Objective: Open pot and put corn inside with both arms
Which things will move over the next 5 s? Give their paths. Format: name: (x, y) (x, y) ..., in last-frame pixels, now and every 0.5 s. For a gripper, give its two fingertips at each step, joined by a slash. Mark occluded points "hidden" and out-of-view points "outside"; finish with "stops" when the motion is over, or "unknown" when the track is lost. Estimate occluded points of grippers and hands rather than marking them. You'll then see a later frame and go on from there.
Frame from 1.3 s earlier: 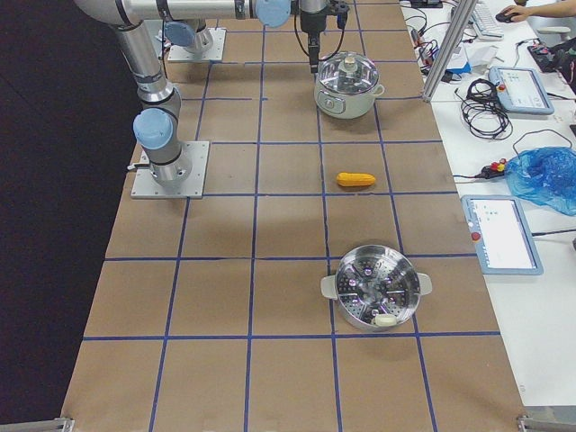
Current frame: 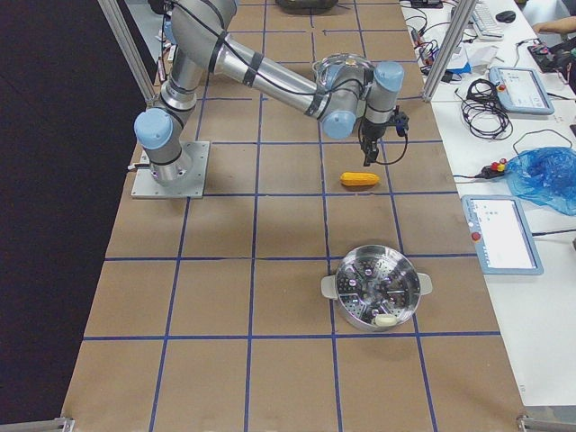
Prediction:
yellow corn cob: (359, 179) (360, 180) (361, 180) (361, 141) (362, 108) (362, 98) (359, 82) (355, 73) (352, 85) (350, 89) (350, 90)
glass pot lid: (347, 72) (347, 72) (347, 72) hidden hidden (341, 44) stops
right gripper: (367, 166)/(366, 158) (364, 176)/(364, 168) (361, 186)/(361, 178) (361, 148)/(361, 139) (361, 114)/(361, 106) (360, 105)/(361, 97) (358, 88)/(358, 81) (354, 79)/(354, 72) (351, 90)/(351, 83) (351, 91)/(351, 84) (344, 84)/(344, 76)

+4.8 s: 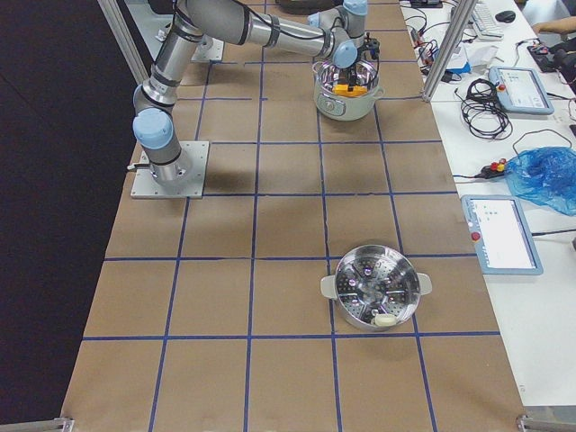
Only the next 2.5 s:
right gripper: (351, 91)/(351, 83) (333, 74)/(333, 66) (316, 62)/(316, 55) (304, 64)/(304, 57) stops

